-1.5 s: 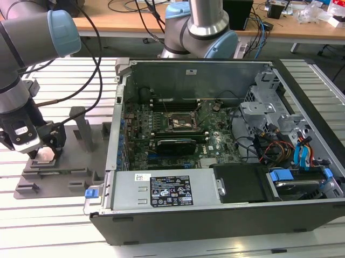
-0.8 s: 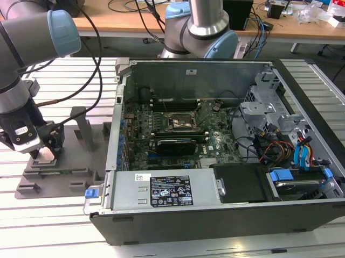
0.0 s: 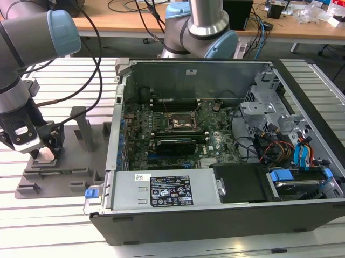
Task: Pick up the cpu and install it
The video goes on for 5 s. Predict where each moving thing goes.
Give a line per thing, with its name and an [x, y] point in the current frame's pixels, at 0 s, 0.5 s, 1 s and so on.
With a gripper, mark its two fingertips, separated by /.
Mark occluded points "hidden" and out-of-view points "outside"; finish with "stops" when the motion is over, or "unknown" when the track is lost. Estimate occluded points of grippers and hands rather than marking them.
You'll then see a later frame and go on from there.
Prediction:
silver CPU chip: [45, 154] [44, 153] [44, 152] [42, 149] [40, 146] [38, 143] [37, 141] [34, 139] [31, 136] [29, 134] [27, 131]
gripper: [61, 156]/[43, 158] [61, 156]/[43, 158] [60, 155]/[42, 156] [58, 152]/[39, 153] [56, 149]/[37, 150] [54, 146]/[35, 147] [53, 144]/[34, 145] [52, 142]/[32, 143] [50, 138]/[29, 140] [48, 136]/[28, 137] [46, 132]/[25, 133]

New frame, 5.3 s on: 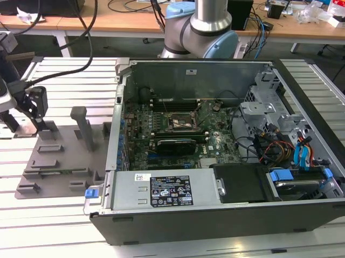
silver CPU chip: [25, 129] [23, 125] [20, 121] [17, 116] [14, 111] [10, 106] [7, 101] [4, 96] [1, 89] [1, 84] [0, 80]
gripper: [45, 131]/[24, 132] [43, 127]/[21, 128] [40, 123]/[18, 125] [38, 120]/[16, 121] [36, 116]/[13, 117] [32, 110]/[8, 111] [28, 104]/[4, 106] [26, 100]/[1, 101] [23, 95]/outside [20, 91]/outside [17, 86]/outside

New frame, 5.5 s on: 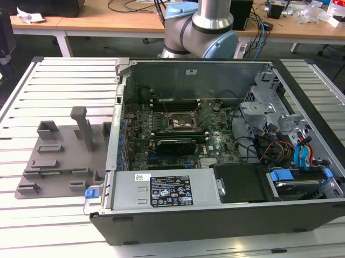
silver CPU chip: [0, 76] [3, 72] [9, 69] [19, 68] [27, 68] [36, 67] [44, 67] [52, 66] [58, 66] [68, 66] [77, 65]
gripper: [16, 82]/outside [24, 77]/outside [34, 76]/[8, 76] [40, 75]/[15, 76] [49, 75]/[24, 75] [57, 74]/[32, 74] [66, 73]/[42, 73] [71, 73]/[47, 72] [78, 72]/[54, 72] [86, 72]/[62, 71] [95, 71]/[72, 70]

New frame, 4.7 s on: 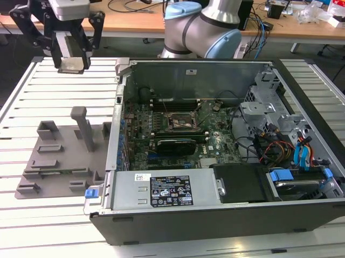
silver CPU chip: [72, 66] [80, 65] [88, 65] [94, 65] [98, 65] [101, 65] [109, 66] [116, 66] [124, 67] [131, 67] [137, 67]
gripper: [90, 72]/[66, 71] [97, 71]/[74, 70] [102, 71]/[79, 70] [108, 71]/[85, 71] [111, 70]/[88, 71] [117, 71]/[94, 72] [126, 71]/[103, 72] [133, 72]/[112, 73] [140, 72]/[118, 73] [144, 72]/[122, 73] [150, 72]/[129, 73]

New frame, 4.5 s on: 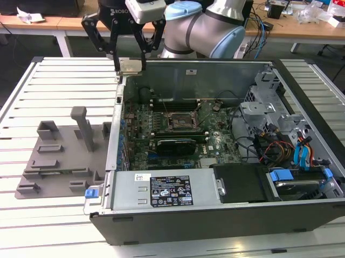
silver CPU chip: [131, 67] [137, 67] [144, 68] [150, 68] [157, 68] [165, 71] [172, 75] [177, 79] [177, 82] [177, 84] [178, 86]
gripper: [144, 72]/[122, 73] [150, 72]/[129, 73] [157, 73]/[135, 73] [163, 73]/[142, 74] [169, 73]/[148, 74] [178, 73]/[157, 74] [185, 81]/[166, 81] [186, 83]/[167, 84] [186, 85]/[167, 86] [186, 87]/[167, 88] [186, 89]/[167, 89]

